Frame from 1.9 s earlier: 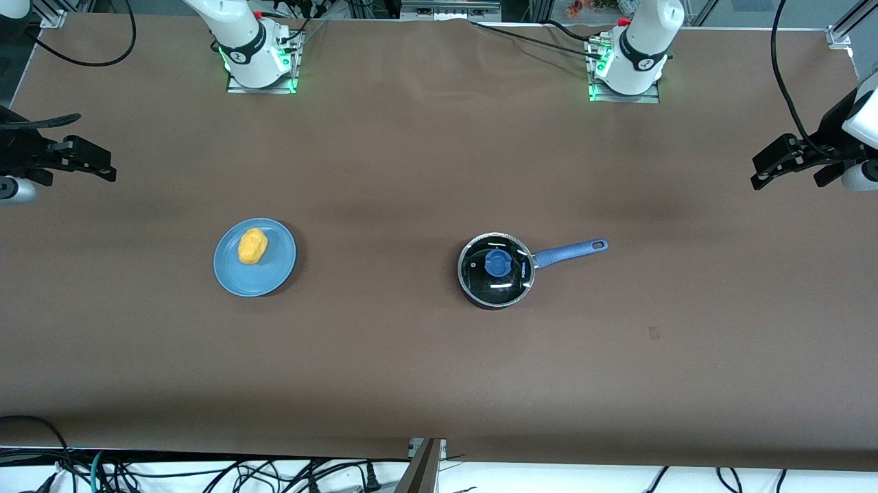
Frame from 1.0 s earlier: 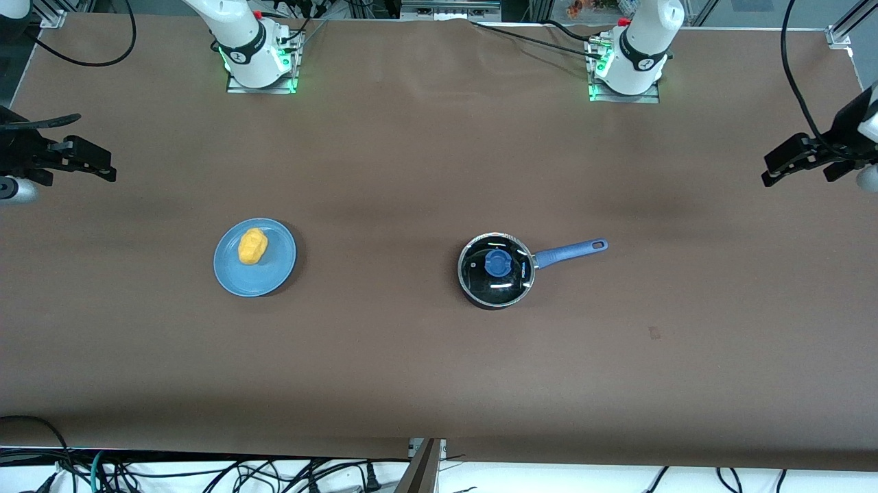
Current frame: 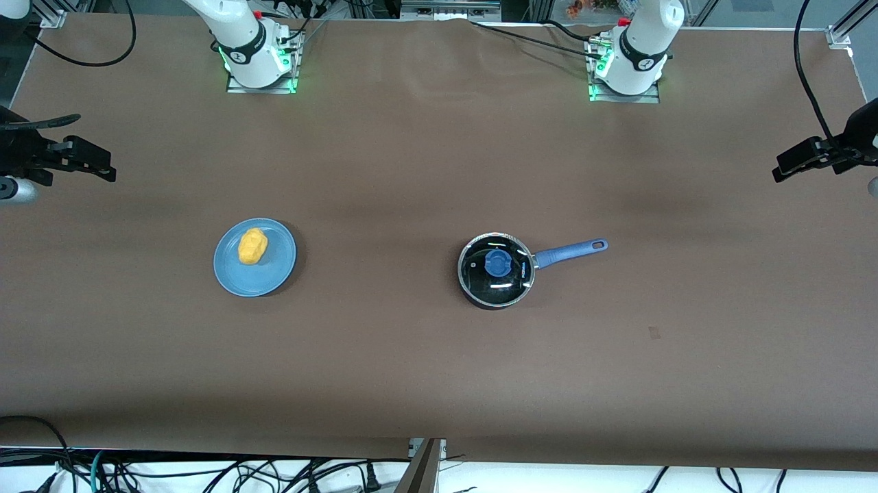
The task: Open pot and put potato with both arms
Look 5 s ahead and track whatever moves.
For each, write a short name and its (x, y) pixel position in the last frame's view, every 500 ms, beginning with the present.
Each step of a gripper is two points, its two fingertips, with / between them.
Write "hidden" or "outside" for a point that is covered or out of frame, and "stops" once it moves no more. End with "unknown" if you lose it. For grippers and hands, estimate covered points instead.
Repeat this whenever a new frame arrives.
robot's left gripper: (777, 176)/(832, 168) (766, 170)/(822, 163) (752, 173)/(807, 164) (736, 182)/(787, 173) (731, 183)/(780, 172) (685, 204)/(728, 193) (576, 241)/(614, 225) (509, 267)/(543, 246) (483, 266)/(518, 247) (471, 262)/(505, 246) (476, 267)/(511, 252)
robot's right gripper: (54, 180)/(111, 176) (54, 180)/(111, 176) (54, 180)/(112, 176) (54, 180)/(112, 176) (60, 189)/(117, 186) (89, 211)/(141, 207) (113, 228)/(162, 224) (167, 249)/(209, 249) (202, 246)/(240, 252) (221, 249)/(256, 256) (231, 249)/(266, 256)

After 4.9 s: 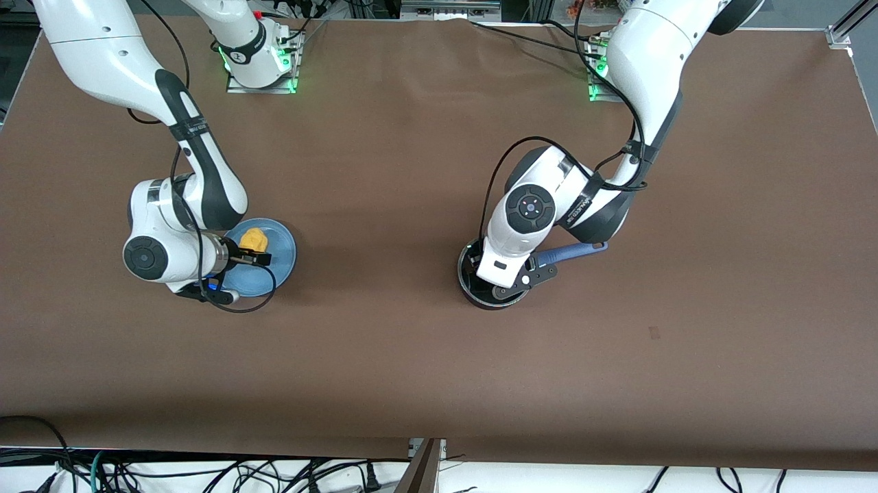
yellow potato: (252, 246) (253, 246) (253, 248) (249, 256) (311, 245) (400, 240) (439, 245) (476, 251) (487, 257) (490, 257) (497, 279)
glass lid with blue knob: (495, 270) (495, 270) (499, 268) (528, 253) (644, 251) (719, 248) (719, 256) (718, 264) (705, 270) (698, 274) (698, 274)
robot's left gripper: (475, 267)/(511, 252) (480, 264)/(504, 255) (483, 263)/(506, 254) (517, 244)/(543, 235) (636, 241)/(666, 238) (716, 237)/(747, 238) (723, 254)/(750, 257) (715, 254)/(740, 256) (704, 259)/(727, 262) (698, 264)/(734, 268) (717, 248)/(761, 253)
robot's right gripper: (229, 250)/(264, 257) (235, 245)/(267, 251) (243, 247)/(262, 250) (236, 256)/(257, 260) (295, 246)/(317, 249) (391, 234)/(413, 237) (448, 230)/(469, 233) (465, 248)/(486, 250) (476, 256)/(496, 257) (480, 255)/(500, 256) (474, 254)/(508, 256)

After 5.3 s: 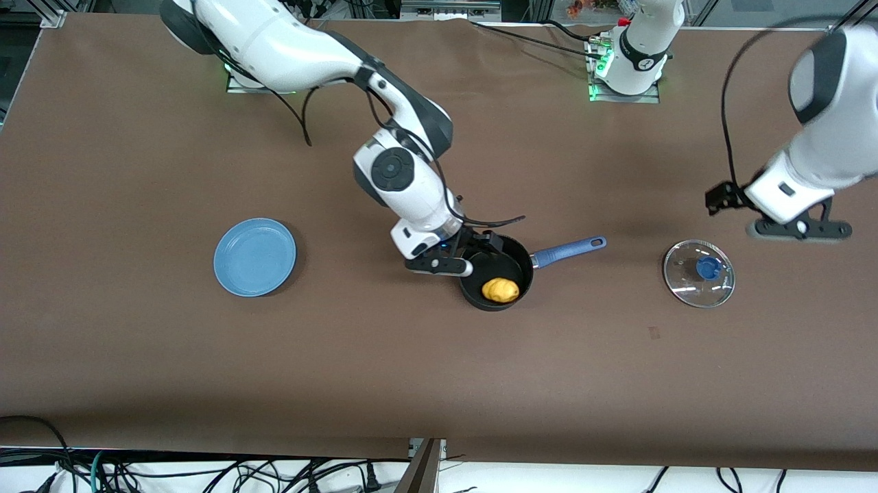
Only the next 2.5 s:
yellow potato: (501, 290) (509, 273) (499, 278) stops
robot's left gripper: (712, 210)/(764, 213) (702, 189)/(755, 190) (698, 180)/(751, 181) (709, 183)/(764, 183) (735, 187)/(789, 184) (736, 184)/(793, 182)
robot's right gripper: (455, 253)/(493, 256) (352, 244)/(398, 240) (227, 219)/(277, 213) (121, 179)/(177, 176) (81, 159)/(139, 160) (77, 157)/(136, 157)

